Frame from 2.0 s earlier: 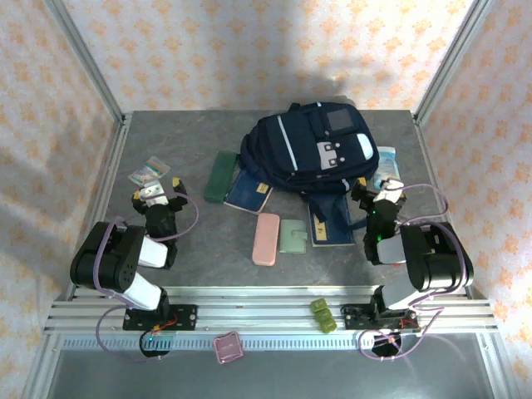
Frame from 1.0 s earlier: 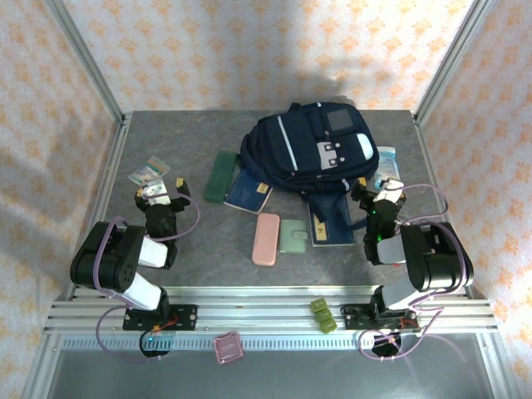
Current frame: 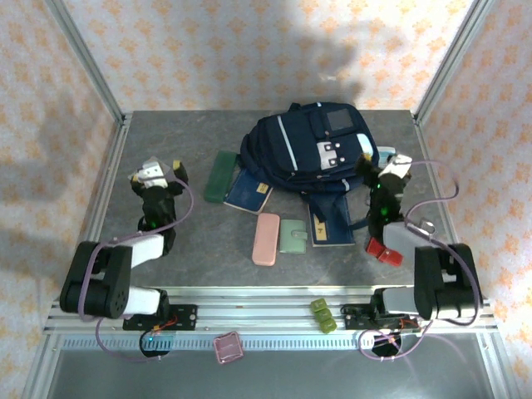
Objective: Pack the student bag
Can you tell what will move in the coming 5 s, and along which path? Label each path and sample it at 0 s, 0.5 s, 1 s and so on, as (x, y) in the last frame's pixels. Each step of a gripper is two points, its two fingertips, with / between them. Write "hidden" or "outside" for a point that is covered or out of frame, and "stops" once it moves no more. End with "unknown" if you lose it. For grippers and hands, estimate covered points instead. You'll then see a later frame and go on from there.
navy backpack: (310, 149) (310, 149) (310, 149) (300, 147) (297, 145) (295, 143) (293, 138) (292, 137) (291, 137) (290, 137) (294, 140)
dark green pencil case: (220, 176) (220, 176) (220, 176) (202, 171) stops
blue notebook with yellow label: (250, 190) (250, 190) (250, 190) (226, 190) (219, 190) stops
left gripper: (135, 175)/(176, 161) (221, 165)/(238, 170) (257, 179)/(262, 186) (232, 185)/(235, 190) (241, 188)/(244, 195) (259, 188)/(262, 197) (267, 177)/(270, 188) (277, 171)/(280, 184) (276, 170)/(277, 180) (263, 170)/(264, 175) (254, 179)/(255, 183)
right gripper: (367, 154)/(408, 169) (337, 159)/(348, 169) (324, 167)/(328, 175) (302, 167)/(306, 174) (313, 172)/(316, 177) (328, 171)/(331, 176) (328, 152)/(330, 157) (326, 146)/(328, 150) (324, 144)/(327, 148) (324, 144)/(327, 148) (335, 152)/(338, 156)

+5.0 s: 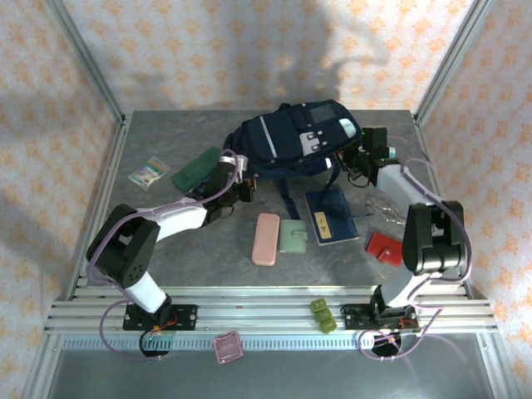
navy backpack: (294, 140) (303, 146) (303, 147) (303, 147) (305, 145) (304, 143) (304, 143) (303, 143) (303, 143) (305, 144) (308, 151)
left gripper: (254, 179)/(255, 183) (282, 187)/(283, 191) (281, 193)/(282, 197) (282, 194)/(283, 200) (286, 189)/(287, 200) (291, 178)/(292, 190) (288, 178)/(289, 188) (282, 180)/(283, 188) (274, 183)/(275, 187) (269, 191)/(270, 195) (281, 193)/(281, 197)
right gripper: (335, 152)/(338, 156) (335, 164)/(343, 180) (307, 180)/(317, 201) (301, 184)/(308, 197) (302, 175)/(305, 181) (301, 171)/(302, 174) (299, 169)/(301, 172) (299, 169)/(301, 172) (299, 169)/(301, 172) (309, 169)/(311, 173) (308, 173)/(319, 192)

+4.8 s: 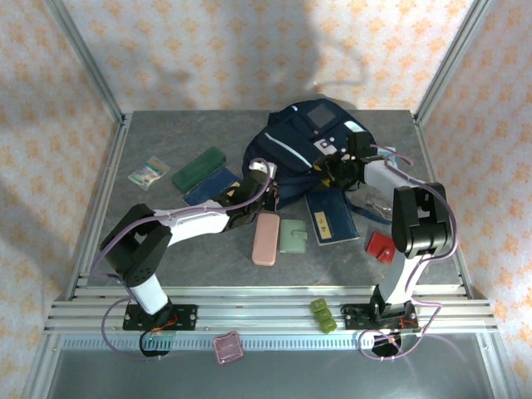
left gripper: (278, 190)/(278, 195) (285, 198)/(286, 202) (280, 198)/(281, 202) (276, 197)/(276, 201) (274, 198)/(275, 202) (276, 196)/(276, 201) (274, 184)/(274, 196) (274, 181)/(275, 191) (273, 181)/(274, 188) (268, 185)/(268, 191) (262, 190)/(263, 194)
right gripper: (315, 165)/(325, 183) (297, 184)/(311, 206) (299, 180)/(309, 196) (301, 177)/(307, 186) (304, 174)/(306, 178) (309, 172)/(311, 176) (311, 171)/(314, 175) (310, 172)/(313, 175) (310, 173)/(312, 176) (314, 174)/(316, 178) (317, 175)/(320, 179)

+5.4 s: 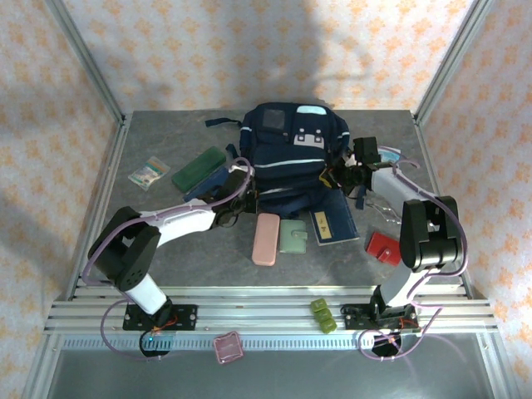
navy backpack: (293, 157) (292, 159) (292, 161) (292, 161) (292, 161) (289, 161) (288, 159) (288, 159) (288, 159) (283, 150) (283, 152)
blue notebook with yellow label: (331, 216) (334, 217) (343, 218) stops
left gripper: (258, 193)/(258, 197) (263, 195)/(264, 199) (274, 199)/(274, 204) (280, 201)/(281, 205) (263, 193)/(263, 197) (248, 178)/(249, 183) (247, 176)/(248, 183) (263, 191)/(264, 203) (278, 195)/(278, 206) (281, 194)/(282, 204) (282, 182)/(282, 195)
right gripper: (320, 176)/(322, 180) (317, 165)/(332, 185) (293, 190)/(307, 213) (291, 194)/(299, 207) (294, 195)/(297, 199) (299, 192)/(302, 197) (300, 183)/(306, 193) (311, 174)/(324, 192) (310, 173)/(323, 190) (310, 175)/(313, 179) (311, 156)/(313, 160)

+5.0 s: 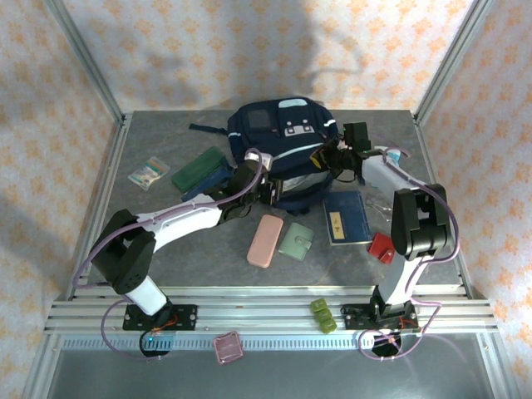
blue notebook with yellow label: (347, 218) (347, 218) (347, 218) (347, 218) (347, 218) (347, 218) (346, 217) (341, 215) (333, 211) stops
left gripper: (282, 182)/(282, 195) (297, 187)/(293, 196) (297, 169)/(296, 175) (298, 150)/(299, 155) (284, 138)/(288, 141) (300, 185)/(296, 198) (322, 207)/(318, 220) (332, 217)/(328, 229) (325, 213)/(322, 224) stops
right gripper: (311, 156)/(313, 160) (308, 152)/(311, 155) (309, 147)/(315, 156) (310, 142)/(318, 156) (327, 154)/(339, 170) (349, 188)/(361, 204) (351, 199)/(363, 214) (351, 205)/(362, 220) (348, 202)/(359, 217) (346, 200)/(355, 213) (345, 204)/(354, 214)

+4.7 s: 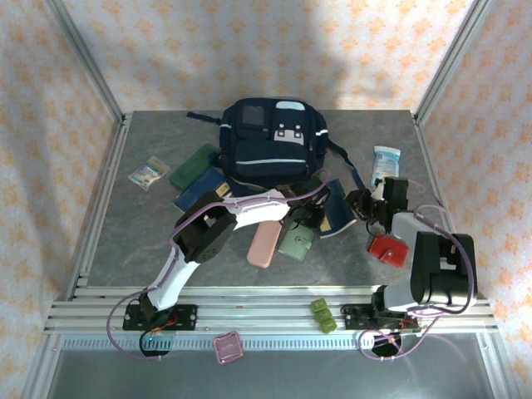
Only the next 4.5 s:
blue notebook with yellow label: (330, 209) (331, 210) (322, 209) (323, 210) (329, 207) (331, 207) (314, 192) (296, 177) (283, 162) (287, 158)
mint green wallet: (296, 241) (296, 241) (283, 235) stops
left gripper: (324, 213)/(321, 224) (323, 213)/(320, 224) (318, 203)/(313, 213) (319, 203)/(314, 213) (322, 203)/(317, 212) (322, 202)/(318, 211) (305, 187)/(302, 193) (288, 172)/(286, 176) (274, 158)/(273, 162) (278, 153)/(277, 158)
right gripper: (345, 199)/(354, 212) (346, 207)/(353, 216) (335, 217)/(343, 227) (329, 218)/(340, 231) (326, 213)/(336, 227) (325, 212)/(332, 220) (311, 202)/(316, 208) (298, 191)/(301, 195) (294, 187)/(296, 190) (298, 181)/(300, 184)

